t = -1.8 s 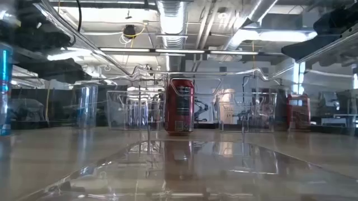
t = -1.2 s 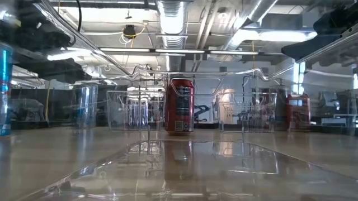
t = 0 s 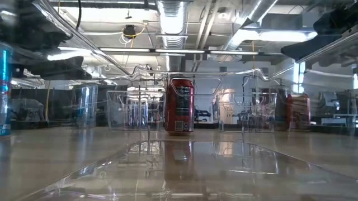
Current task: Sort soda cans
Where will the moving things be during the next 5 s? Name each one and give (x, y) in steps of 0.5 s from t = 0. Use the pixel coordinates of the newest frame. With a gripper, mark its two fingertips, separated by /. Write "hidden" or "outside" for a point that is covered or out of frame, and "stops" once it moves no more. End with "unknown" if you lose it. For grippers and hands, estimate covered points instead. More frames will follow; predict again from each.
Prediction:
robot's left gripper: (90, 78)/(90, 78) (103, 43)/(103, 43) (106, 22)/(106, 22) (108, 15)/(108, 15) (107, 12)/(107, 10) (120, 14)/(123, 8) (133, 9)/(137, 5) (132, 1)/outside (128, 5)/(132, 1) (126, 9)/(130, 4) (126, 8)/(130, 4)
robot's right gripper: (283, 52)/(282, 53) (287, 14)/(287, 15) (280, 6)/(280, 7) (272, 8)/(271, 9) (275, 3)/(273, 19) (300, 17)/(304, 38) (326, 19)/(332, 34) (288, 44)/(298, 43) (280, 69)/(292, 67) (288, 86)/(301, 84) (288, 95)/(301, 91)

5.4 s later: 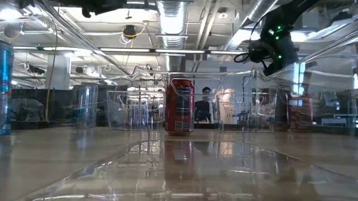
red soda can: (300, 113) (298, 112) (303, 112) (303, 112) (303, 112) (304, 112) (299, 104) (292, 94) (276, 77) (251, 76) (234, 97)
robot's right gripper: (291, 100)/(304, 95) (284, 96)/(297, 93) (284, 85)/(299, 84) (298, 88)/(316, 87) (294, 89)/(310, 88) (298, 102)/(319, 100) (286, 105)/(304, 104) (287, 93)/(301, 94) (272, 62)/(284, 65) (237, 70)/(248, 71) (229, 98)/(239, 97)

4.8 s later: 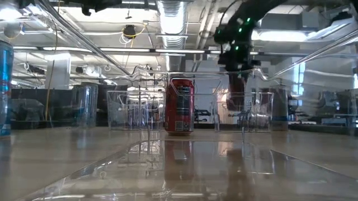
red soda can: (237, 92) (230, 104) (226, 110) stops
red soda can: (180, 106) (180, 106) (180, 106) (180, 106) (180, 106) (180, 106) (180, 106) (180, 106) (181, 105) (200, 82) (224, 53)
robot's left gripper: (123, 1)/outside (123, 1)/outside (123, 1)/outside (123, 2)/outside (124, 9)/(128, 6) (126, 17)/(128, 16) stops
robot's right gripper: (232, 89)/(242, 88) (223, 102)/(233, 101) (219, 102)/(230, 101) (219, 99)/(232, 99) (218, 61)/(230, 66) (194, 37)/(196, 50) (175, 71)/(178, 79) (176, 88)/(180, 97) (178, 94)/(181, 100) (199, 68)/(200, 78) (226, 32)/(228, 41)

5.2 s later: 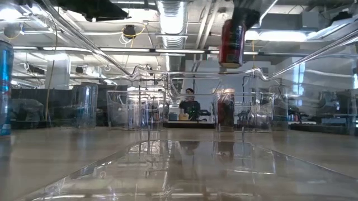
red soda can: (232, 44) (242, 61) (244, 78) (246, 95) (242, 109) (240, 111) stops
robot's left gripper: (125, 17)/(128, 15) (125, 17)/(128, 16) (125, 17)/(128, 15) (125, 15)/(128, 14) (125, 15)/(128, 14) (125, 15)/(128, 14) (126, 13)/(128, 12) (125, 13)/(128, 11) (125, 14)/(128, 12) (129, 16)/(131, 14) (137, 16)/(139, 13)
robot's right gripper: (230, 33)/(234, 40) (238, 56)/(246, 58) (241, 84)/(250, 85) (240, 94)/(250, 95) (234, 106)/(245, 107) (233, 92)/(246, 95) (228, 67)/(241, 73) (226, 57)/(237, 67) (219, 28)/(225, 45) (241, 37)/(244, 53) (270, 31)/(270, 53)

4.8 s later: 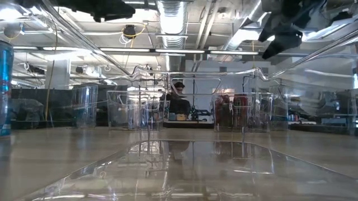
slim silver and blue can: hidden hidden hidden hidden hidden hidden hidden hidden (325, 9) (264, 15) (238, 31)
robot's left gripper: (133, 14)/(136, 12) (138, 16)/(141, 14) (138, 11)/(141, 10) (137, 3)/(140, 1) outside outside stops
robot's right gripper: (258, 41)/(263, 58) outside/(309, 27) outside outside outside outside outside outside outside/(357, 11) outside/(275, 3) outside/(244, 22)

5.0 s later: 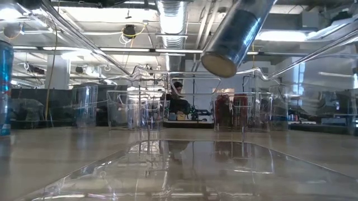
slim silver and blue can: (238, 31) (232, 50) (228, 76) (226, 84) (228, 88) (232, 90) stops
robot's left gripper: outside outside outside outside (136, 0)/outside (132, 2)/(136, 1) (122, 13)/(124, 11) (111, 37)/(117, 35) (87, 59)/(99, 61) (74, 73)/(90, 76) (75, 77)/(93, 80)
robot's right gripper: outside/(244, 22) (244, 15)/(235, 39) (223, 42)/(217, 58) (236, 56)/(229, 70) (235, 56)/(230, 72) (235, 14)/(228, 40) outside outside/(252, 2) (252, 24)/(263, 27) (256, 28)/(264, 30) (257, 26)/(264, 28)

